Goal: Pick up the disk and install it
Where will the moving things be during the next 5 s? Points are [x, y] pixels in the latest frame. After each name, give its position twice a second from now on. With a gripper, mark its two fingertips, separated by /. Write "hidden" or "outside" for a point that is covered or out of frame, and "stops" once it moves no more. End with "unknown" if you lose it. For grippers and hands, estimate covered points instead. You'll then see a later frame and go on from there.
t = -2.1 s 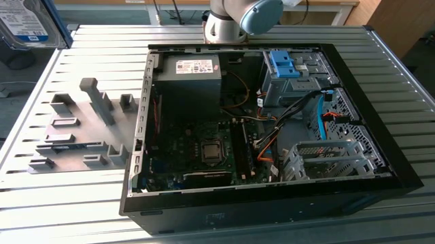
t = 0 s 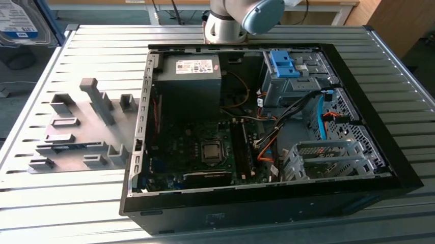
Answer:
hard disk in blue caddy: [8, 8] [10, 8] [11, 8] [19, 7] [30, 7] [42, 7] [54, 7] [68, 7] [83, 7] [98, 7] [113, 6]

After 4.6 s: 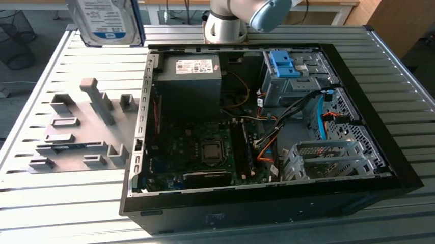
hard disk in blue caddy: [101, 7] [116, 6] [130, 6] [144, 6] [149, 7] [153, 9] [158, 10] [163, 11] [172, 11] [184, 12] [193, 13]

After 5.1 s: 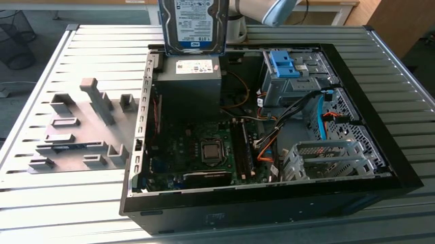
hard disk in blue caddy: [194, 14] [195, 16] [196, 17] [197, 19] [202, 19] [204, 19] [205, 19] [205, 19] [212, 19] [224, 19] [234, 19]
gripper: outside outside outside/[177, 3] outside/[178, 4] outside/[184, 4] outside/[186, 4] outside/[186, 4] outside/[186, 4] outside/[193, 4] outside/[207, 4] outside/[219, 4]

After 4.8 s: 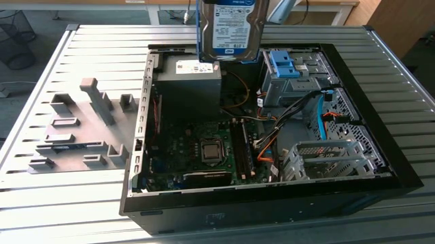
hard disk in blue caddy: [232, 19] [237, 19] [240, 20] [241, 22] [242, 25] [243, 27] [243, 27] [244, 28] stops
gripper: outside/[216, 4] outside/[220, 4] outside/[223, 5] [223, 4]/[224, 12] [223, 4]/[224, 13] [223, 5]/[225, 14] [223, 5]/[225, 14] stops

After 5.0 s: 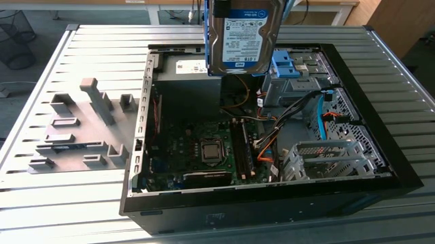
hard disk in blue caddy: [246, 30] [247, 33] [247, 35] [248, 38] [249, 41] [250, 43] [251, 46] [251, 47] [251, 49] [252, 50] [253, 52]
gripper: [224, 8]/[225, 18] [224, 8]/[225, 18] [224, 9]/[226, 18] [225, 14]/[227, 24] [226, 18]/[228, 28] [226, 21]/[228, 31] [227, 23]/[229, 34] [228, 26]/[230, 37] stops

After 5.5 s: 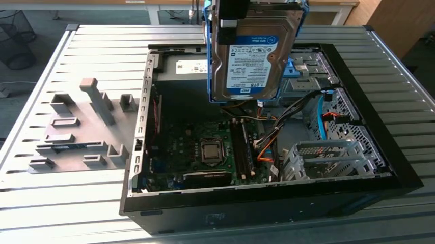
hard disk in blue caddy: [254, 54] [258, 61] [262, 68] [269, 69] [275, 70] [275, 70] [275, 71] [277, 75] [280, 83] [288, 87] [305, 89]
gripper: [229, 31]/[231, 43] [231, 40]/[233, 53] [236, 47]/[239, 60] [247, 48]/[250, 61] [249, 48]/[253, 61] [249, 48]/[253, 61] [249, 48]/[253, 62] [250, 51]/[254, 65] [253, 59]/[257, 74] [260, 64]/[265, 79] [278, 66]/[283, 81]

